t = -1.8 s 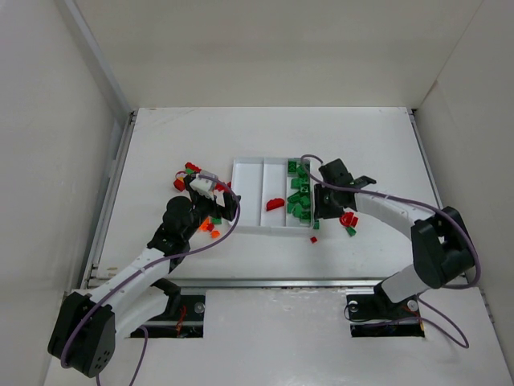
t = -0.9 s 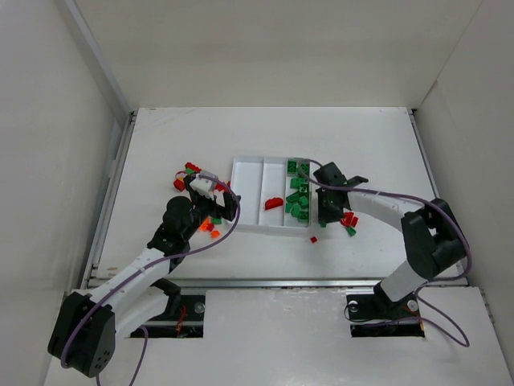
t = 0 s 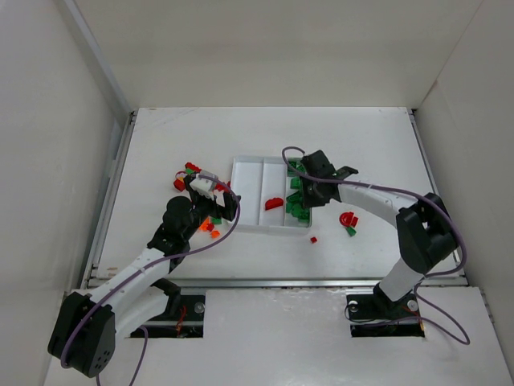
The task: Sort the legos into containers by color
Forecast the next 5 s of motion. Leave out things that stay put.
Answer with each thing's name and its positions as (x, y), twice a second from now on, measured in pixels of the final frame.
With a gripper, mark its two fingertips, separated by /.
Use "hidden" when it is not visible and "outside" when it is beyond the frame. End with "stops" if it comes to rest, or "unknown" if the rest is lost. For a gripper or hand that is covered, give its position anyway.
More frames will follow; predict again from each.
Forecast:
small green lego: (351, 231) (351, 231) (351, 231) (351, 231) (351, 231) (351, 231) (348, 231) (335, 220) hidden hidden hidden
robot's left gripper: (213, 184)/(239, 195) (213, 184)/(239, 195) (213, 184)/(240, 196) (214, 185)/(240, 197) (214, 185)/(240, 197) (214, 184)/(240, 196) (214, 184)/(240, 196) (214, 183)/(240, 196) (202, 181)/(231, 190) (191, 175)/(220, 185) (190, 172)/(219, 183)
robot's right gripper: (305, 205)/(309, 205) (310, 204)/(314, 204) (299, 184)/(302, 183) (297, 178)/(311, 177) (340, 214)/(363, 217) (337, 232)/(359, 233) (344, 234)/(350, 234) (336, 230)/(339, 229) (311, 188)/(314, 188) (292, 178)/(304, 177) (288, 181)/(291, 181)

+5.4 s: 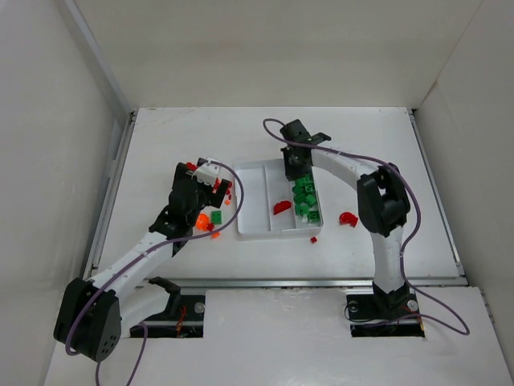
long red lego brick: (193, 167) (193, 167) (193, 167) (194, 169) (195, 170) (195, 170) hidden (211, 155) (232, 144) (243, 150) (246, 147)
red lego with flower print: hidden hidden hidden hidden (183, 182) (182, 181) (184, 179) (186, 176) hidden (233, 162) (236, 160)
robot's left gripper: (189, 173)/(218, 184) (189, 173)/(218, 185) (188, 175)/(217, 186) (191, 159)/(219, 170) (161, 156)/(185, 170) (178, 172)/(196, 189) (182, 174)/(193, 185) (187, 147)/(199, 160) (221, 148)/(230, 166) (229, 149)/(238, 167) (229, 148)/(239, 165)
robot's right gripper: (290, 179)/(291, 179) (289, 175)/(289, 175) (288, 172)/(288, 172) (278, 153)/(300, 150) (278, 148)/(302, 140) (284, 147)/(308, 140) (284, 147)/(308, 140) (281, 137)/(303, 131) (237, 141)/(251, 131) (231, 152)/(241, 146) (235, 148)/(241, 146)

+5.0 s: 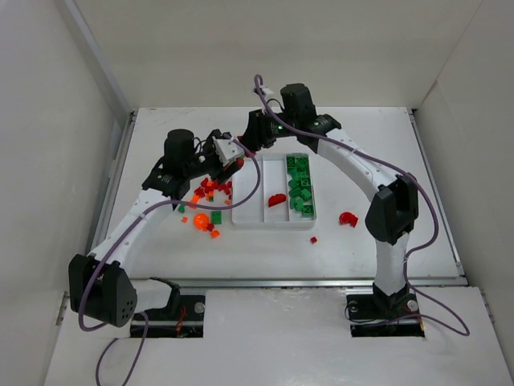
long red lego brick: (246, 147) (254, 142) (258, 144) (264, 152) (263, 151) (262, 149) (261, 149) (261, 149) (260, 157) (261, 161) (279, 142)
square green lego brick: hidden (251, 147) (253, 150) (259, 158) (257, 156) (255, 153) (255, 153) hidden hidden (255, 166) (246, 180)
red lego with flower print: (236, 160) (229, 166) (223, 172) (211, 185) (210, 194) (209, 206) stops
robot's left gripper: (230, 148)/(239, 165) (224, 157)/(235, 172) (219, 157)/(230, 172) (199, 186)/(209, 198) (213, 164)/(227, 189) (245, 154)/(260, 178) (250, 146)/(263, 163) (253, 150)/(258, 157) (251, 159)/(257, 165) (251, 163)/(256, 169) (242, 177)/(247, 184)
robot's right gripper: (236, 148)/(241, 146) (244, 144)/(249, 143) (248, 144)/(253, 143) (255, 153)/(261, 153) (255, 154)/(262, 153) (250, 149)/(256, 148) (248, 148)/(254, 147) (248, 148)/(254, 147) (251, 154)/(257, 154) (252, 157)/(258, 158) (271, 141)/(276, 143)

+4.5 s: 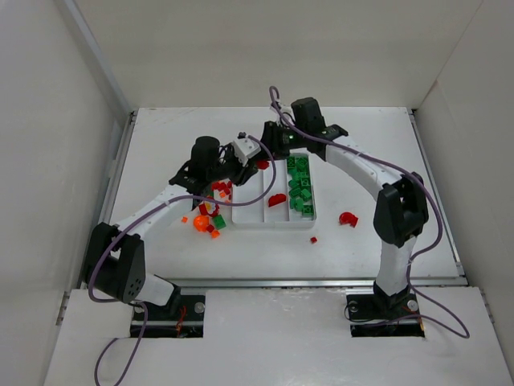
long red lego brick: (261, 161) (279, 142) (274, 174) (273, 184) stops
square green lego brick: (255, 166) (246, 180) hidden hidden (310, 178) (325, 181) (344, 185) (348, 186) (348, 186) hidden hidden
robot's left gripper: (251, 163)/(256, 169) (242, 177)/(247, 184) (240, 175)/(245, 181) (263, 170)/(267, 176) (303, 175)/(306, 181) (306, 175)/(311, 183) (298, 167)/(305, 178) (275, 158)/(287, 171) (248, 162)/(262, 175) (216, 182)/(232, 192) (209, 185)/(228, 194)
robot's right gripper: (252, 157)/(258, 158) (271, 141)/(276, 143) (272, 163)/(287, 166) (289, 152)/(307, 155) (320, 148)/(343, 151) (332, 150)/(355, 151) (329, 161)/(353, 162) (342, 182)/(363, 186) (346, 186)/(354, 188) (304, 179)/(313, 178) (291, 175)/(310, 172)

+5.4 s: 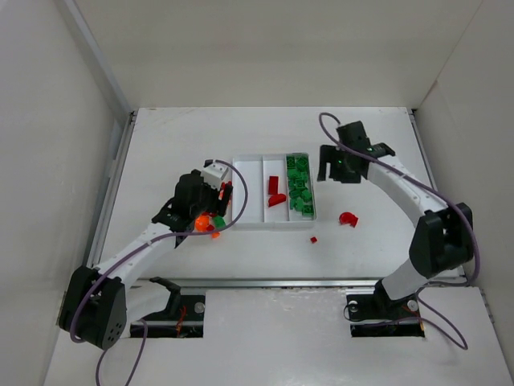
rounded red lego: (346, 218) (346, 218) (345, 216) (344, 216) (340, 216) (338, 218) (328, 222) (325, 223) (330, 218) (333, 217) (341, 214)
small red lego brick: (354, 221) (354, 221) (351, 220) (352, 220) (350, 220) (348, 222) (348, 223) (348, 223) (348, 223) (350, 222) (366, 220)
robot's right gripper: (319, 180)/(341, 182) (336, 216)/(358, 221) (339, 217)/(354, 221) (338, 214)/(355, 217) (341, 211)/(351, 212) (334, 216)/(346, 217) (327, 220)/(332, 221) (327, 220)/(331, 220) (334, 214)/(336, 214) stops

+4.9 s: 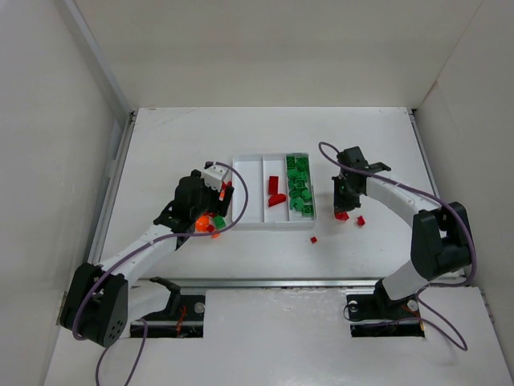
rounded red lego: (341, 215) (342, 212) (294, 178) (270, 173) (258, 163) (244, 167) stops
small red lego brick: (361, 220) (391, 216) (391, 216) hidden hidden (391, 216) (391, 216) (391, 216) (391, 216) (391, 216) (386, 196)
robot's left gripper: (209, 187)/(229, 197) (209, 188)/(229, 198) (209, 188)/(229, 199) (207, 187)/(227, 197) (205, 187)/(226, 197) (202, 186)/(224, 196) (201, 184)/(223, 194) stops
robot's right gripper: (336, 212)/(336, 212) (336, 209)/(336, 209) (288, 176)/(288, 176) (270, 162)/(270, 162) (272, 157)/(286, 156) (356, 157)/(377, 166) (386, 201)/(408, 217) (386, 214)/(403, 221) (386, 215)/(399, 220) (387, 217)/(397, 221) (385, 202)/(394, 206)

